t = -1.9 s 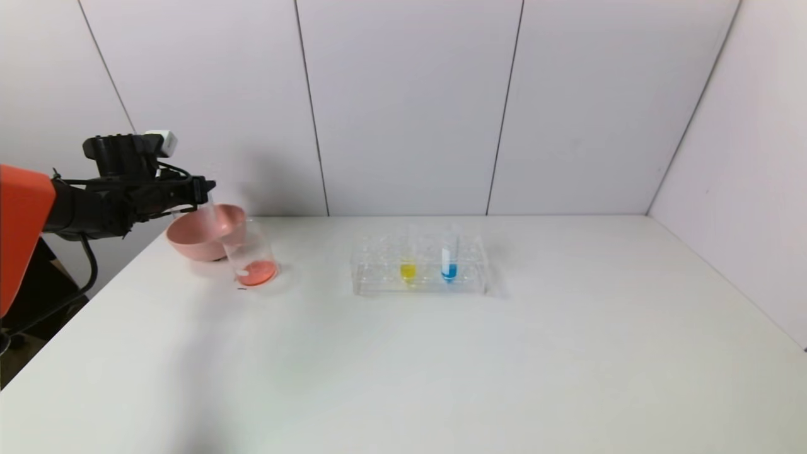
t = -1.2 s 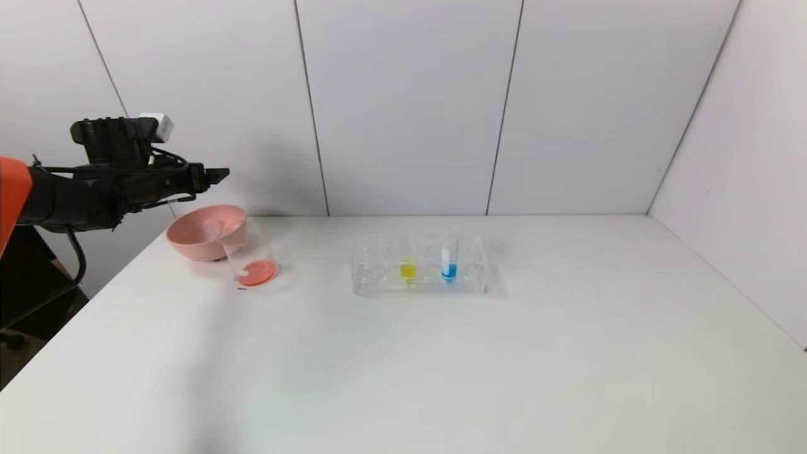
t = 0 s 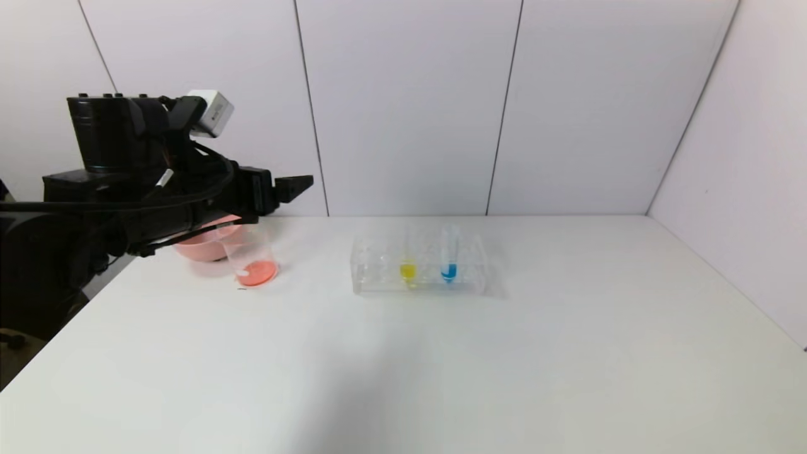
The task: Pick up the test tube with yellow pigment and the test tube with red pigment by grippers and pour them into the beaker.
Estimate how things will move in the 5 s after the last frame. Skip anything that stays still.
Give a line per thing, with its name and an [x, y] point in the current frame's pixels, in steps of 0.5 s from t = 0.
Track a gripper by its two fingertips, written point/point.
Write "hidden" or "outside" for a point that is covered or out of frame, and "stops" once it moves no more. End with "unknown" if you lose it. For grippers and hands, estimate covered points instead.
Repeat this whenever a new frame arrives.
robot's left gripper: [248, 172]/[302, 178] [310, 191]/[373, 202] [342, 214]/[406, 225] [355, 234]/[415, 246] [369, 232]/[426, 241] [372, 236]/[426, 244] [371, 233]/[422, 238] [373, 234]/[423, 240] [373, 235]/[423, 240] [376, 232]/[426, 238] [381, 234]/[431, 239]

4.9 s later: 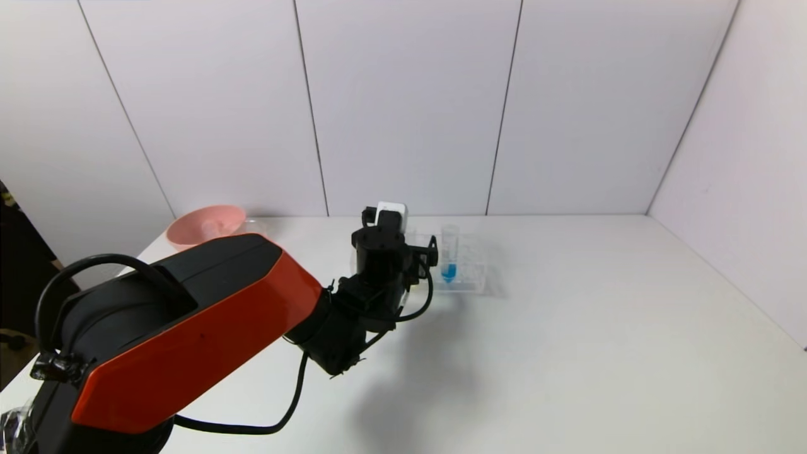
test tube with yellow pigment: [407, 257] [407, 257] hidden hidden hidden hidden hidden hidden hidden hidden [332, 159]
robot's left gripper: [381, 233]/[431, 239] [384, 236]/[433, 242] [402, 241]/[418, 243] [404, 241]/[416, 243] [403, 240]/[415, 242] [402, 232]/[415, 234] [402, 224]/[415, 226] [401, 215]/[414, 217] [399, 205]/[413, 207] [375, 167]/[390, 169] [332, 133]/[349, 135]

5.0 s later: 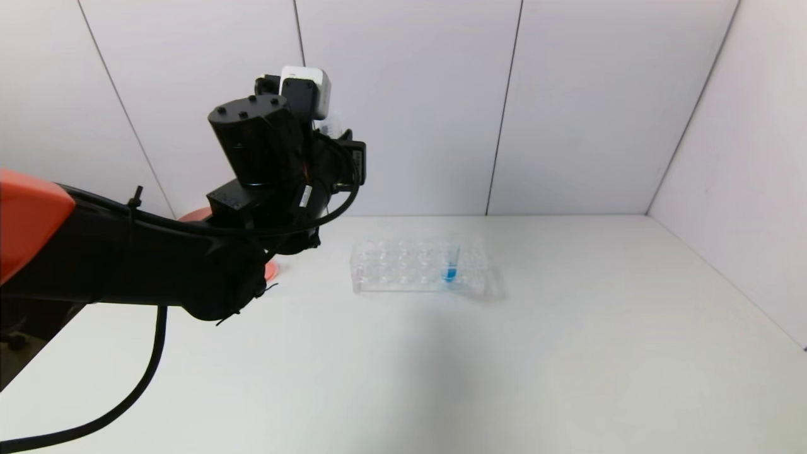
test tube with yellow pigment: [332, 159] [282, 158] [233, 156] [190, 157] [173, 169] [159, 179] [162, 182] [173, 187] [179, 194] [178, 202] [177, 209]
robot's left gripper: [332, 133]/[349, 135] [273, 124]/[290, 125] [228, 123]/[245, 124] [186, 139]/[203, 141] [171, 150]/[187, 151] [157, 164]/[174, 165] [156, 166]/[172, 168] [173, 170]/[185, 174] [187, 175]/[196, 183] [194, 183]/[202, 191] [195, 196]/[201, 204]

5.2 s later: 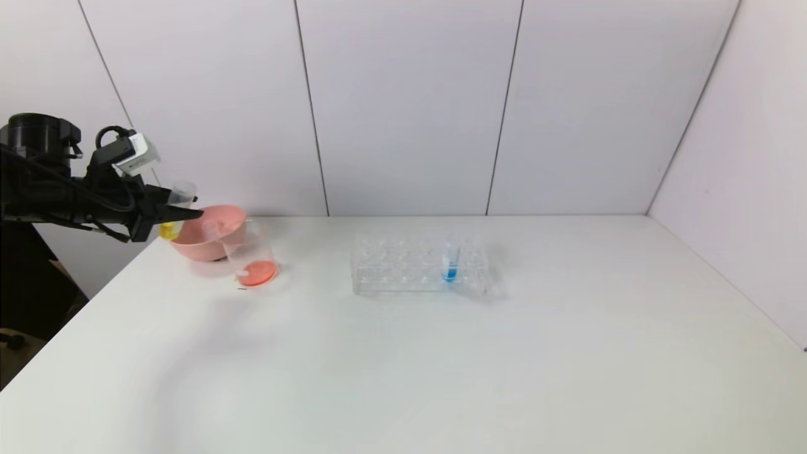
test tube with yellow pigment: [177, 212] [171, 218] [166, 223] [174, 223] [183, 221] [195, 219] [202, 218] [206, 217] stops
robot's left gripper: [192, 200]/[197, 210] [179, 216]/[181, 227] [183, 217]/[185, 228] [192, 213]/[193, 225] [195, 215]/[195, 227] [204, 215]/[204, 226] [208, 212]/[208, 224] [212, 213]/[212, 224] [215, 211]/[215, 223] [212, 211]/[212, 223] [209, 213]/[208, 225]

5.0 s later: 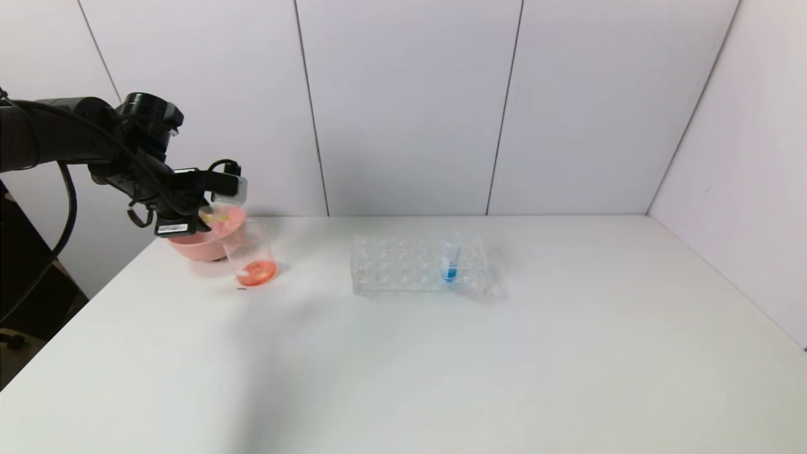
test tube with yellow pigment: [212, 217] [210, 217] [209, 216] [213, 215] [215, 214] [218, 214] [219, 213] [219, 213] [217, 208] [206, 199] [195, 178]
robot's left gripper: [209, 213]/[208, 225] [206, 214]/[205, 226] [203, 213]/[201, 225] [205, 213]/[203, 225] [207, 211]/[204, 224] [207, 211]/[204, 224] [205, 210]/[201, 222] [205, 211]/[201, 223] [204, 207]/[201, 219] [207, 196]/[209, 209] [202, 177]/[211, 186]

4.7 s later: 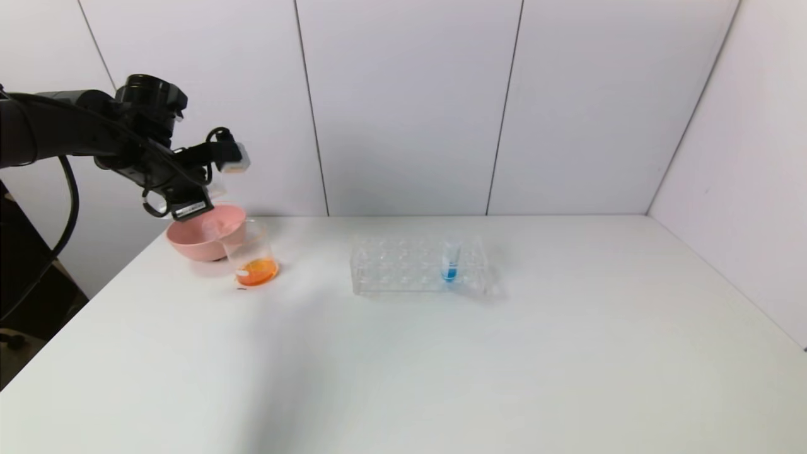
test tube with yellow pigment: [200, 195] [192, 170] [198, 164] [209, 182] [211, 198] [210, 208] [212, 218] [215, 223] stops
robot's left gripper: [204, 195]/[208, 206] [199, 164]/[210, 172] [198, 154]/[211, 156] [205, 159]/[217, 159] [214, 182]/[225, 182] [208, 191]/[220, 190] [194, 191]/[228, 189] [183, 180]/[232, 177] [143, 126]/[204, 124] [18, 71]/[96, 79] outside

